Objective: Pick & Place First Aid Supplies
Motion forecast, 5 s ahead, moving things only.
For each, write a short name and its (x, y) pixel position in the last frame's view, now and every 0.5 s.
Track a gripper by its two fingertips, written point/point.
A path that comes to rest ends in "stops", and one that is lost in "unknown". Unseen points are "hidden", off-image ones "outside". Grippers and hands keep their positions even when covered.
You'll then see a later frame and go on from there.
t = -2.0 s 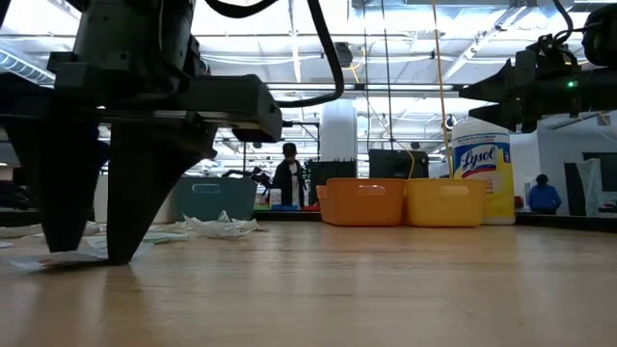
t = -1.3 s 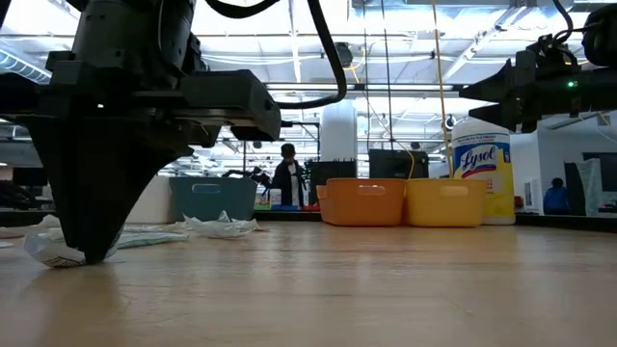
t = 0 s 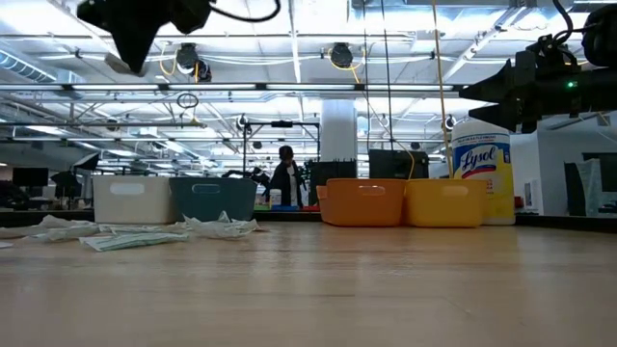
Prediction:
small white printed packet: (125, 66) (135, 113) (144, 141) (152, 169) hidden hidden hidden hidden hidden hidden hidden
robot's left gripper: (132, 75)/(132, 75) (136, 120)/(136, 120) (139, 142)/(139, 142) (154, 176)/(154, 176) (158, 200)/(158, 200) (150, 199)/(169, 203) (150, 192)/(178, 196) (166, 151)/(180, 149) (165, 133)/(165, 127) (145, 114)/(158, 106) (49, 77)/(73, 62)

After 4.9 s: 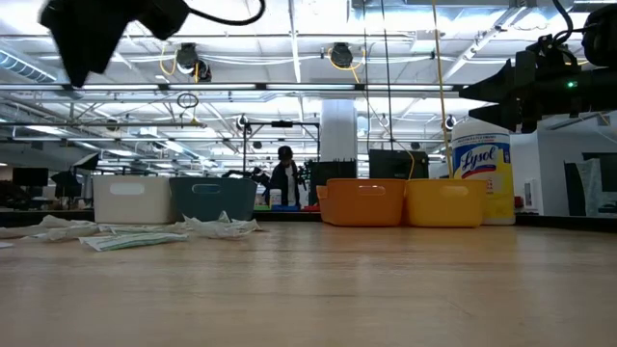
long white bandage packet: hidden hidden hidden hidden hidden hidden (15, 58) (27, 53) (91, 82) hidden hidden
robot's left gripper: (77, 87)/(96, 74) outside outside outside outside outside (35, 115)/(36, 115) (39, 58)/(39, 58) (146, 99)/(146, 99) (144, 131)/(144, 131) (155, 154)/(155, 154)

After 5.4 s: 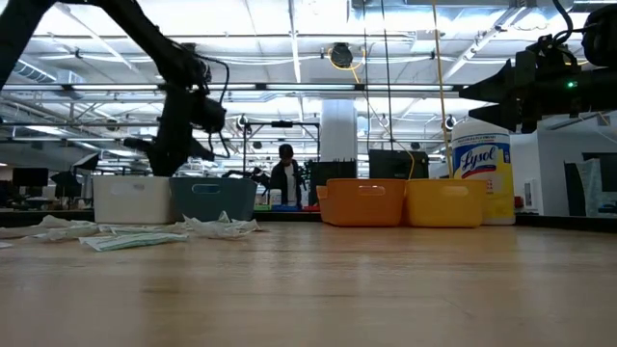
white packet with barcode: (3, 245) (3, 245) (3, 245) (3, 245) (3, 245) (3, 245) (3, 245) (3, 245) (3, 241) (6, 219) (13, 177)
robot's left gripper: (161, 193)/(161, 193) (156, 197)/(169, 199) (151, 191)/(177, 194) (155, 148)/(177, 145) (161, 132)/(169, 125) (152, 107)/(135, 93) (79, 74)/(56, 49) outside outside outside outside

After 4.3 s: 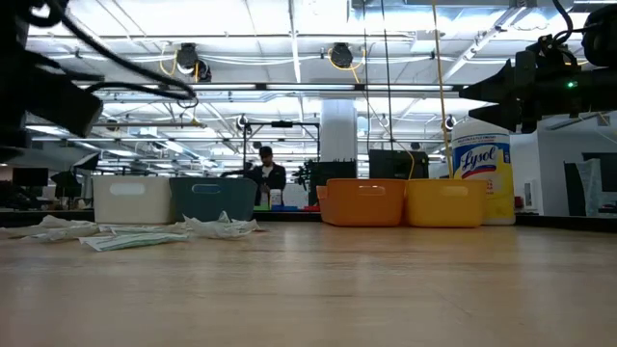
white packet with barcode: (3, 235) (10, 194) (17, 153) (24, 115) (42, 106) (111, 140) (120, 158) hidden hidden hidden hidden
robot's left gripper: outside outside outside outside (27, 120)/(27, 120) (111, 152)/(111, 152) (118, 172)/(118, 172) (148, 179)/(148, 179) (138, 189)/(158, 188) (136, 163)/(165, 162) (126, 136)/(156, 135)

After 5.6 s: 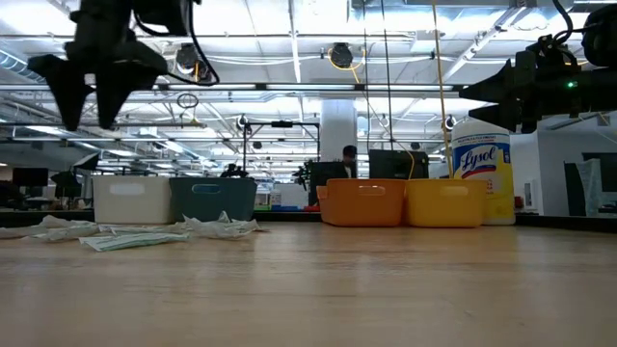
small wrapped bandage: hidden hidden hidden hidden hidden hidden hidden hidden hidden (40, 109) (109, 135)
robot's left gripper: (68, 132)/(101, 131) outside/(30, 113) outside outside outside outside outside outside outside (49, 118)/(49, 118) (118, 147)/(118, 147)

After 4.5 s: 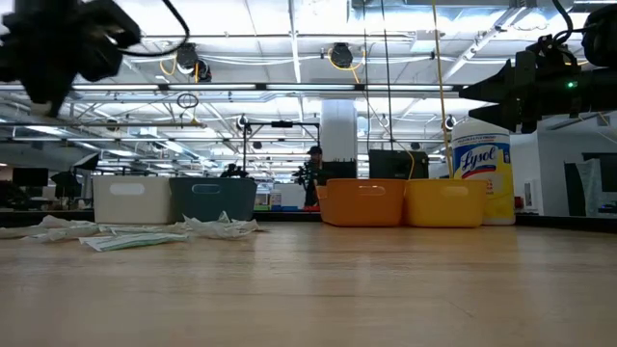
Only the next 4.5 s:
small wrapped bandage: (40, 109) (109, 135) (140, 156) (147, 174) hidden hidden hidden hidden hidden hidden
robot's left gripper: (49, 118)/(49, 118) (118, 147)/(118, 147) (143, 159)/(143, 159) (143, 193)/(149, 192) (135, 181)/(160, 179) (153, 157)/(178, 151) (127, 136)/(152, 128) (2, 97)/(23, 80) outside outside

